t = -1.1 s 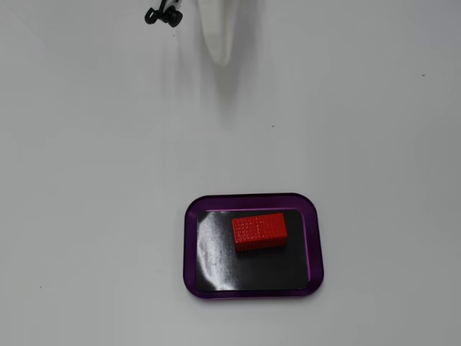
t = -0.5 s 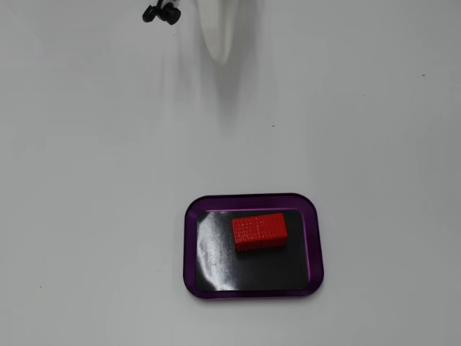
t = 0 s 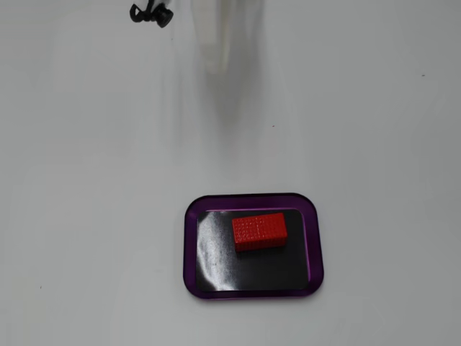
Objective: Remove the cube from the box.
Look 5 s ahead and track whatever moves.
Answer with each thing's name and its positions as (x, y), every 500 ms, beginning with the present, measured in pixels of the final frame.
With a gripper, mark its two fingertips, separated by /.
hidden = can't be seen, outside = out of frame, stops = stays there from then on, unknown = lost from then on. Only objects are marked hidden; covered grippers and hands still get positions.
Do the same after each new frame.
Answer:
red block: (259, 232) (259, 232) (259, 231) (259, 218) (262, 224) (257, 171) (252, 117) (247, 82) (245, 82) (245, 92) (249, 108)
white robot gripper: (212, 71)/(218, 71) (246, 182)/(247, 170) (256, 255)/(256, 210) (257, 232)/(256, 209) (260, 232)/(259, 216) (255, 172)/(254, 165) (250, 112)/(250, 114) (246, 73)/(247, 81) (243, 72)/(245, 81) (243, 79)/(244, 87) (242, 79)/(244, 86)

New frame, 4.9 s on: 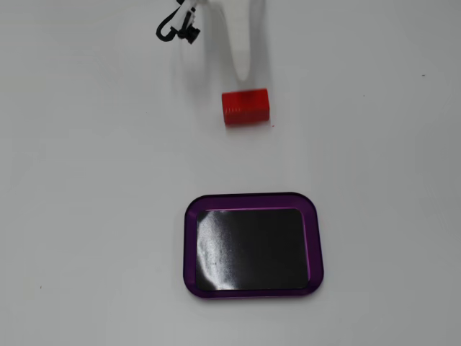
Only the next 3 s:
red block: (246, 107) (262, 112) stops
white robot gripper: (242, 79)/(244, 86) (243, 78)/(244, 85) (230, 43)/(233, 54) (184, 81)/(191, 80) (193, 78)/(200, 80) (221, 80)/(225, 81) (226, 79)/(230, 80)

